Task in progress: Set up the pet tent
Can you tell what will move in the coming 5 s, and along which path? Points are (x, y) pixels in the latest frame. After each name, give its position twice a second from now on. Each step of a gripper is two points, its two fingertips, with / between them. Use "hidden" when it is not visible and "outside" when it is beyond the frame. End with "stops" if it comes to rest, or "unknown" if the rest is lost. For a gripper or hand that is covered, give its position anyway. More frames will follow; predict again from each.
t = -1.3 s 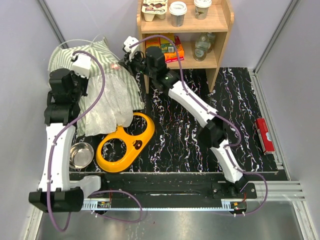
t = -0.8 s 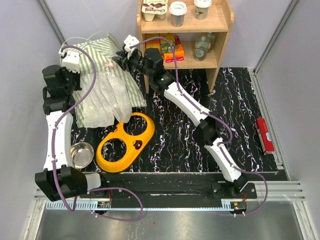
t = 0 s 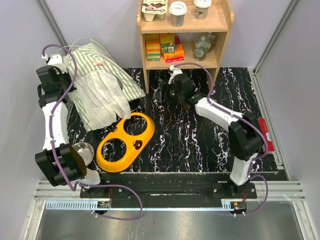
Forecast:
orange double bowl holder: (126, 143) (126, 143) (126, 143) (126, 143) (126, 143) (126, 143) (126, 143) (126, 143) (128, 145) (135, 151) (138, 152)
steel bowl: (128, 100) (128, 100) (128, 100) (133, 101) (149, 103) (157, 107) (146, 117) (138, 125) (140, 126) (149, 136) (153, 140)
robot's left gripper: (70, 82)/(70, 82) (70, 82)/(70, 82) (70, 82)/(70, 82) (69, 81)/(69, 81) (72, 85)/(72, 85) (72, 91)/(83, 91) (66, 92)/(84, 93) (72, 106)/(90, 109) (76, 120)/(93, 125) (76, 125)/(92, 131) (63, 144)/(80, 149)
robot's right gripper: (154, 96)/(163, 96) (145, 100)/(149, 105) (137, 101)/(140, 106) (143, 108)/(143, 108) (166, 107)/(166, 107) (173, 107)/(173, 107) (152, 115)/(152, 115) (148, 122)/(148, 122) (149, 122)/(149, 122) (164, 135)/(164, 135) (159, 134)/(172, 126)

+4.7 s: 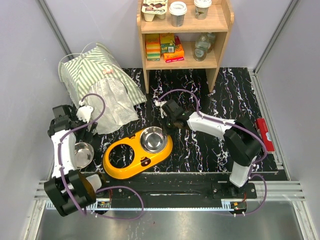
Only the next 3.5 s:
steel bowl: (81, 155) (81, 155) (82, 152) (112, 145) (122, 151) (121, 155) stops
robot's left gripper: (74, 132)/(90, 138) (59, 150)/(76, 154) (68, 153)/(68, 153) (94, 128)/(95, 129) (114, 145)/(115, 145) (103, 127)/(116, 139) (89, 125)/(107, 129) (86, 120)/(104, 119)
robot's right gripper: (164, 135)/(165, 134) (159, 126)/(172, 117) (161, 124)/(175, 116) (165, 125)/(179, 117) (166, 126)/(181, 118) (168, 124)/(183, 115) (199, 112)/(216, 111) (228, 116)/(245, 121)

